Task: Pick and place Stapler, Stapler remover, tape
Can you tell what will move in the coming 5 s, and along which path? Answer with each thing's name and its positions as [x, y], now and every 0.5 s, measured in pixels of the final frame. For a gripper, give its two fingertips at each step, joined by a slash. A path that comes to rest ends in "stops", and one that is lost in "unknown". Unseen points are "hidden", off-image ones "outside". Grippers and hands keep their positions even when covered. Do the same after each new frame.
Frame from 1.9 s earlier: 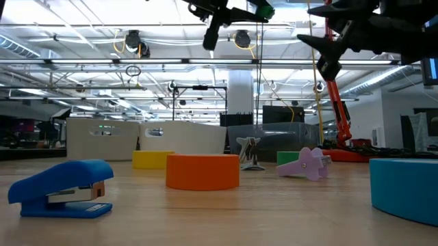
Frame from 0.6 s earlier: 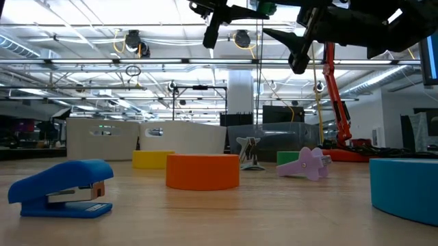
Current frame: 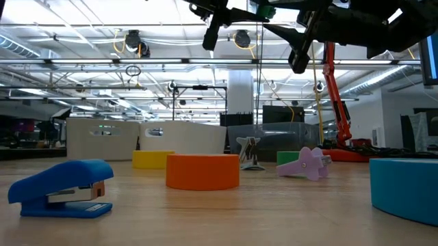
small green staple remover: [265, 10] [264, 12] [263, 13] [263, 13] [262, 13] [262, 12] [261, 13] [261, 15] [260, 20] [258, 34] [264, 75]
robot's left gripper: [269, 18]/[273, 7] [268, 20]/[272, 9] [266, 23]/[270, 13] [267, 21]/[271, 11] [267, 20]/[271, 10] [268, 19]/[271, 9] [267, 20]/[271, 9] [262, 33]/[273, 7] [257, 43]/[268, 17] [248, 56]/[257, 34] [248, 64]/[259, 41]
robot's right gripper: [268, 8]/[263, 27] [268, 8]/[264, 25] [268, 8]/[264, 24] [267, 10]/[263, 24] [266, 13]/[264, 21] [266, 13]/[264, 20] [266, 13]/[264, 20] [265, 14]/[263, 21] [264, 17]/[262, 24] [261, 30]/[261, 36] [266, 80]/[267, 84]

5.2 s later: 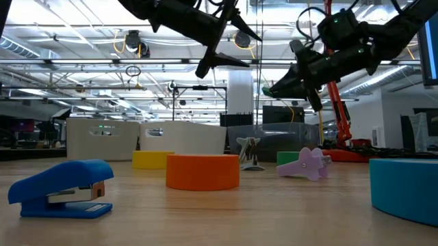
robot's left gripper: [251, 64]/[262, 39] [250, 64]/[266, 37] [245, 68]/[262, 42] [244, 66]/[263, 40] [245, 64]/[264, 37] [245, 60]/[265, 32] [234, 49]/[258, 14] [218, 21]/outside [144, 34]/outside outside/[13, 40] [92, 107]/[47, 62]
robot's right gripper: [270, 92]/[272, 95] [261, 107]/[263, 109] [261, 127]/[263, 128] [263, 137]/[265, 137] [262, 136]/[266, 138] [256, 121]/[260, 125] [283, 61]/[283, 66] [325, 38]/[325, 39] [341, 32]/[341, 32] [342, 36]/[342, 36] [339, 43]/[339, 43]

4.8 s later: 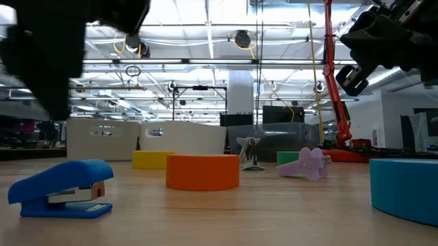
robot's left gripper: [60, 123]/[67, 81] [95, 85]/[22, 28] [51, 148]/outside [37, 138]/outside [45, 89]/outside [24, 96]/outside [32, 157]/outside [33, 175]/outside [79, 163]/outside [87, 163]/[22, 140] [59, 224]/outside
robot's right gripper: [341, 40]/[341, 40] [336, 46]/[336, 46] [334, 49]/[334, 49] stops

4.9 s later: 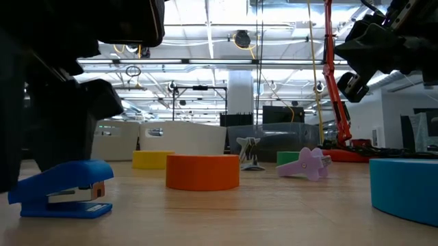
blue stapler: [62, 189] [65, 188] [99, 163] [202, 64] [248, 25] [255, 25] [263, 25] [264, 25] [264, 25] [263, 29] [263, 30]
robot's left gripper: [57, 221]/outside [43, 233]/outside [74, 194]/[66, 191] [193, 49]/[199, 34] [260, 34]/[265, 26] [268, 23]/[272, 16] [269, 25]/[273, 18] [268, 28]/[272, 20] [267, 29]/[271, 22] [267, 32]/[271, 25] [266, 34]/[270, 27]
robot's right gripper: [335, 51]/[334, 52] [335, 51]/[334, 52] [334, 45]/[334, 46] [335, 28]/[334, 28] [334, 9]/[324, 24] [288, 7]/[277, 36] [272, 7]/[261, 36] [267, 9]/[256, 39] [266, 12]/[256, 38] [262, 17]/[255, 36] [260, 20]/[256, 28]

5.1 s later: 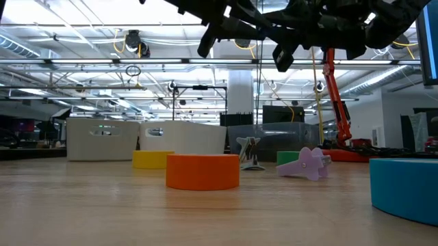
blue stapler: [263, 30] [263, 31] [263, 33] [261, 51] [259, 90] [253, 113] hidden hidden hidden hidden hidden
robot's left gripper: [266, 34]/[270, 27] [266, 35]/[272, 25] [264, 41]/[274, 21] [229, 87]/[242, 70] [219, 99]/[231, 87] [207, 89]/[217, 75] [172, 61]/[176, 41] [152, 56]/[153, 36] [148, 62]/[150, 43] [145, 55]/[144, 34] [145, 52]/[145, 29]
robot's right gripper: [260, 20]/[257, 27] [259, 21]/[257, 28] [258, 25]/[256, 31] [256, 43]/[255, 48] [255, 89]/[256, 92] [246, 116]/[248, 118] [249, 125]/[252, 126] [249, 133]/[252, 134] [247, 132]/[253, 134] [249, 79]/[250, 85] [293, 30]/[286, 40]

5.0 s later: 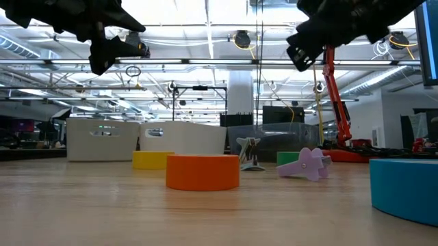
purple flower-shaped staple remover: [305, 165] [305, 165] [305, 165] [304, 165] [302, 165] [300, 165] [300, 165] [299, 165] [299, 165] [305, 163] [272, 98]
robot's left gripper: [145, 52]/[145, 29] [145, 54]/[144, 31] [134, 74]/[134, 54] [132, 76]/[133, 58] [132, 77]/[133, 58] [131, 78]/[132, 59] [131, 78]/[132, 59] [131, 78]/[132, 60] [131, 79]/[131, 61] [131, 79]/[131, 61] [135, 73]/[136, 52]
robot's right gripper: [295, 31]/[288, 40] [296, 63]/[292, 73] [331, 95]/[323, 106] [320, 119]/[308, 136] [320, 143]/[309, 156] [318, 154]/[308, 167] [313, 149]/[305, 163] [307, 153]/[303, 161] [310, 157]/[307, 164] [308, 160]/[308, 160] [291, 114]/[291, 114]

